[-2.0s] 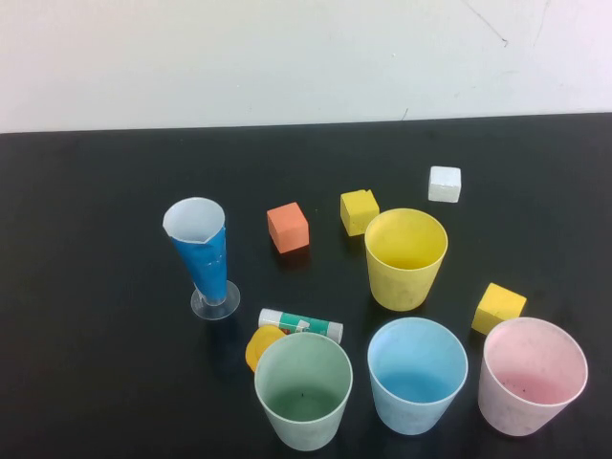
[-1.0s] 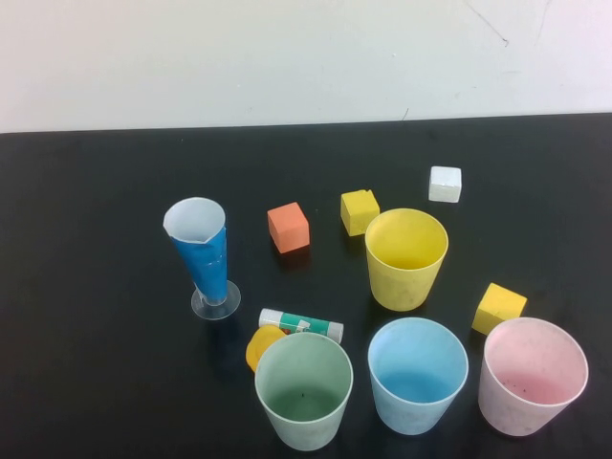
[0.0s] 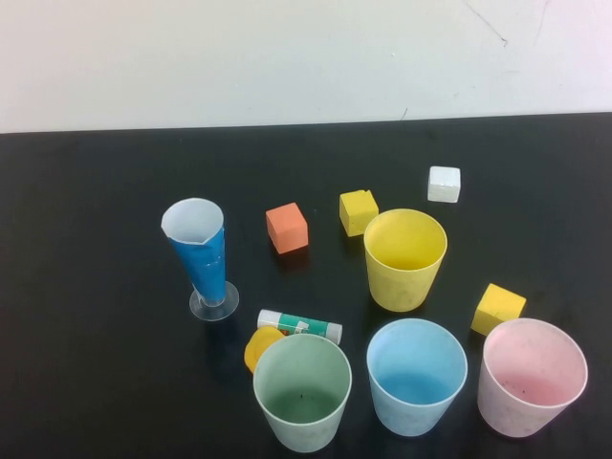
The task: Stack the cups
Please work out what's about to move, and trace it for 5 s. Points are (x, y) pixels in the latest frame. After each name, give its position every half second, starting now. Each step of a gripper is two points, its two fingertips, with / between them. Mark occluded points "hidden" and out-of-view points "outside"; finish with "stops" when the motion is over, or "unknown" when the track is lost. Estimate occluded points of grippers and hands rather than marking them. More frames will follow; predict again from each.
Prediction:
green cup: (303, 389) (303, 389) (303, 389) (292, 385) (295, 380) (300, 381) (300, 381) (309, 357) (345, 345) (393, 351) (411, 358)
robot's left gripper: (0, 412)/(0, 412) (86, 328)/(86, 328) (218, 306)/(238, 319) (285, 354)/(315, 380) (288, 342)/(321, 368) (281, 322)/(316, 349) (295, 332)/(328, 358) (313, 354)/(314, 355) (364, 285)/(366, 287) (395, 332)/(397, 333) (376, 304)/(386, 311)

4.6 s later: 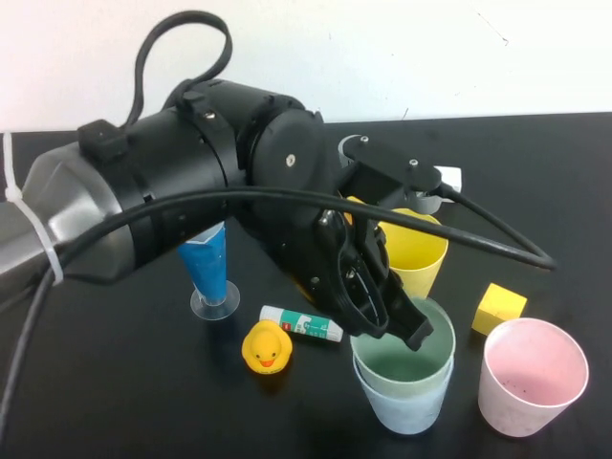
green cup: (403, 353) (414, 359) (418, 361) stops
yellow cup: (405, 258) (405, 258) (405, 258) (405, 258) (407, 258) (409, 257) (435, 198) (579, 248) (560, 317) (531, 354) (514, 314)
pink cup: (531, 376) (531, 376) (531, 376) (531, 376) (531, 376) (531, 376) (531, 376) (531, 376) (531, 376) (526, 368) (501, 327)
robot's left gripper: (389, 330)/(399, 336) (379, 282)/(382, 284) (269, 361)/(269, 361) outside outside outside outside outside outside outside outside
robot's right gripper: outside outside outside (573, 216)/(573, 216) (450, 206)/(464, 182) (423, 254)/(440, 226) (441, 180)/(442, 179) (609, 225)/(610, 222) (561, 290)/(562, 288) (543, 346)/(550, 326) (528, 362)/(530, 358)

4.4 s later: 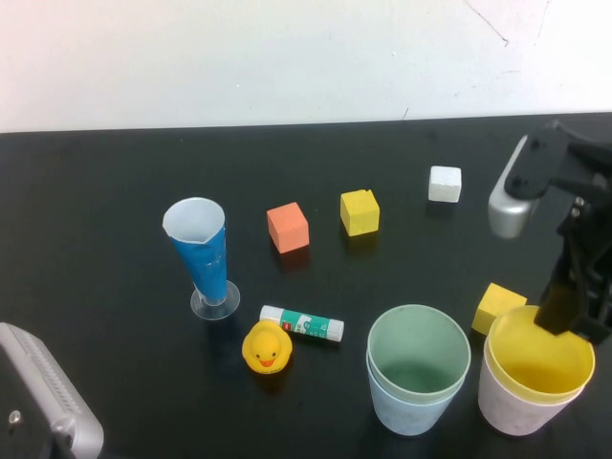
yellow cup: (535, 362) (517, 322) (500, 281) (480, 260) (451, 313) (438, 329) (427, 339) (422, 339) stops
pink cup: (531, 376) (506, 335) (482, 295) (458, 274) (437, 327) (430, 342) (424, 351) stops
robot's left gripper: outside outside outside outside outside outside (51, 414)/(52, 414) (27, 398)/(27, 399) stops
robot's right gripper: (543, 331)/(548, 316) (526, 365)/(530, 356) (561, 236)/(563, 231) (441, 259)/(442, 254) (424, 305)/(424, 296) (433, 279)/(437, 256) outside outside outside outside outside

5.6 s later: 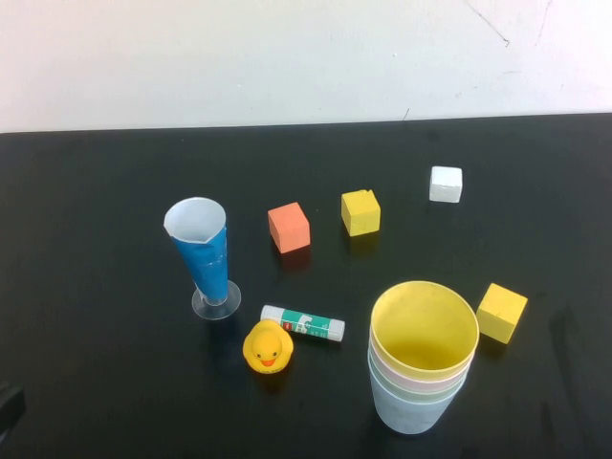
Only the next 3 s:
robot's left gripper: (26, 400)/(26, 400) (26, 400)/(26, 400) (47, 420)/(47, 420) outside outside stops

